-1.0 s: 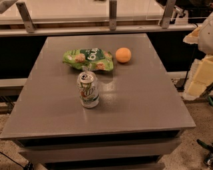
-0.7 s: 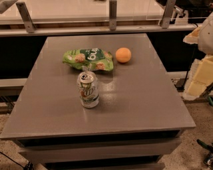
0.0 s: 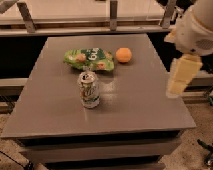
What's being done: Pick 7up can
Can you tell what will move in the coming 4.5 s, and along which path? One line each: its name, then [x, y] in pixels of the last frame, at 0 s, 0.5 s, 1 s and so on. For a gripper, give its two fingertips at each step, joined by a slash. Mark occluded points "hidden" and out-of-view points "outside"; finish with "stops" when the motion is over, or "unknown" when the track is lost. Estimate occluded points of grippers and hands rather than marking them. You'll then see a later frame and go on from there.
7up can: [88, 90] [88, 90] [88, 90] [88, 90] [88, 90] [88, 90] [88, 91] [88, 93] [88, 95] [88, 95]
robot gripper: [172, 96]/[165, 40] [141, 92]/[130, 38] [134, 93]/[123, 41] [123, 95]/[109, 44] [107, 98]/[90, 47] [100, 106]/[79, 58] [91, 107]/[74, 67] [82, 103]/[72, 77] [80, 103]/[73, 84] [79, 101]/[73, 84]

